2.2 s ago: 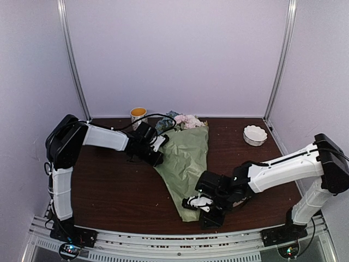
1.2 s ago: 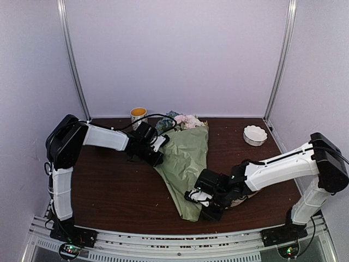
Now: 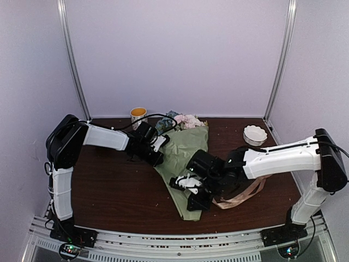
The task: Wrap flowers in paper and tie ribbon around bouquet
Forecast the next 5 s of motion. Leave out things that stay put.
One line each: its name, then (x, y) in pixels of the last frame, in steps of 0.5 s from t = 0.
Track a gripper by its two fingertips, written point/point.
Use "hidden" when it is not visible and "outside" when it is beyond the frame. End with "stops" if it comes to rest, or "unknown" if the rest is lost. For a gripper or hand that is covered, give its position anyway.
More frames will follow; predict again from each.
peach satin ribbon: (246, 190) (246, 190) (246, 190) (247, 190) (236, 194) (217, 200) (217, 201) (218, 200) (226, 175) (239, 131) (226, 187)
robot's right gripper: (189, 208)/(190, 206) (199, 176)/(201, 175) (219, 167)/(226, 166) (207, 192)/(217, 189) (207, 184)/(207, 184) (174, 210)/(184, 187) (196, 157)/(210, 145) (208, 197)/(216, 185) (209, 189)/(210, 189) (273, 57)/(273, 56) (283, 123)/(284, 124)

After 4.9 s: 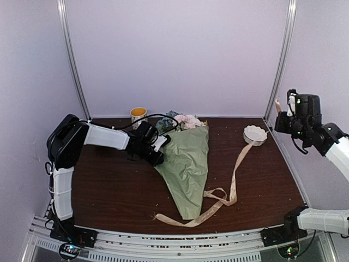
peach satin ribbon: (226, 185) (227, 202) stops
robot's left gripper: (161, 162)/(162, 162) (161, 162)/(162, 162) (161, 162)/(162, 162) (161, 162)/(162, 162) (161, 162)/(162, 162) (161, 162)/(162, 162) (154, 159)/(159, 164) (166, 213)/(165, 223) (174, 222)/(170, 232) (172, 223)/(172, 223) (160, 223)/(160, 223)
robot's right gripper: (280, 118)/(280, 118) (245, 142)/(265, 143) (206, 171)/(219, 175) (195, 161)/(206, 164) (189, 169)/(195, 176) (191, 172)/(191, 172) (192, 173)/(193, 173) (193, 174)/(194, 175) (193, 174)/(193, 174) (194, 173)/(194, 173) (192, 169)/(192, 169)

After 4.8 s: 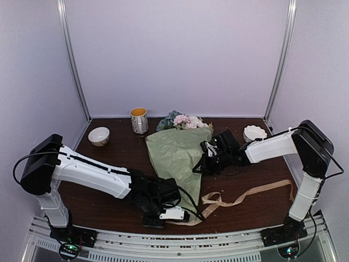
peach satin ribbon: (225, 202) (224, 202) (220, 196) (215, 190) (202, 184) (194, 176) (205, 180) (210, 183) stops
robot's left gripper: (162, 222)/(162, 222) (159, 221)/(159, 221) (149, 202)/(149, 202) (138, 176)/(138, 176) (113, 153)/(113, 153) (93, 118)/(93, 118) (169, 133)/(169, 133) (171, 164)/(171, 164) (171, 169)/(171, 169) stops
robot's right gripper: (193, 171)/(194, 171) (191, 166)/(191, 167) (191, 166)/(191, 166) (191, 167)/(191, 167) (192, 170)/(192, 170) (192, 172)/(193, 172) (192, 174)/(193, 174) (196, 174)/(203, 175) (243, 173)/(257, 172) (257, 197)/(271, 194) (258, 195)/(260, 195)

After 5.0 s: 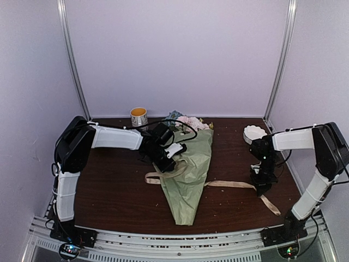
peach satin ribbon: (209, 183) (206, 175) (188, 172) (177, 168) (168, 165) (166, 170) (168, 170) (171, 168) stops
robot's left gripper: (173, 170)/(173, 170) (172, 170)/(172, 170) (173, 170)/(173, 170) (171, 162)/(171, 162) (153, 157)/(153, 157) (143, 164)/(143, 164) (163, 165)/(163, 165) (162, 144)/(162, 144) stops
robot's right gripper: (259, 195)/(259, 195) (260, 172)/(260, 172) (228, 162)/(228, 162) (178, 151)/(178, 151) (161, 138)/(161, 138) (156, 147)/(156, 147) (155, 147)/(155, 147) (157, 149)/(163, 151) (169, 139)/(174, 142) (172, 144)/(177, 145) (167, 150)/(173, 150)

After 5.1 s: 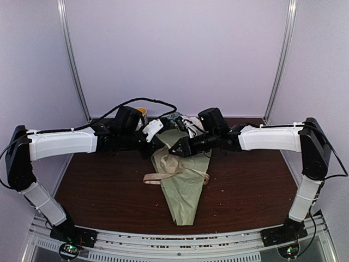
robot's left gripper: (163, 146)/(163, 146) (157, 142)/(162, 147) (162, 154)/(167, 161) (166, 157)/(166, 157) (165, 153)/(165, 153) (162, 145)/(162, 145) (160, 147)/(160, 147) (162, 154)/(162, 154) stops
robot's right gripper: (170, 152)/(173, 151) (173, 147)/(173, 147) (173, 150)/(173, 150) (173, 148)/(173, 148) (175, 152)/(175, 153) (178, 167)/(179, 167) (185, 183)/(189, 182) (190, 178)/(195, 176) (191, 173)/(196, 172) (185, 176)/(192, 172) (183, 180)/(189, 175)

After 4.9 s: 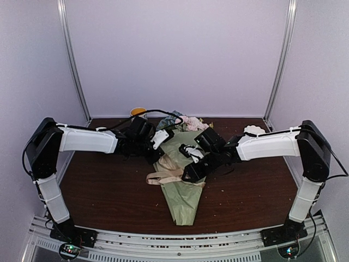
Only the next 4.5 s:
robot's left gripper: (163, 154)/(163, 154) (163, 154)/(163, 154) (164, 159)/(164, 159) (161, 158)/(161, 158) (161, 159)/(161, 159) (161, 160)/(161, 160) (161, 160)/(161, 160) (161, 160)/(161, 160) (161, 162)/(161, 162) (161, 163)/(161, 163)
robot's right gripper: (183, 179)/(190, 175) (181, 181)/(181, 181) (179, 184)/(180, 184) (186, 166)/(192, 165) (170, 180)/(177, 173) (169, 184)/(174, 177) (167, 190)/(173, 181) (169, 185)/(171, 181) (173, 185)/(178, 178) (173, 184)/(175, 181)

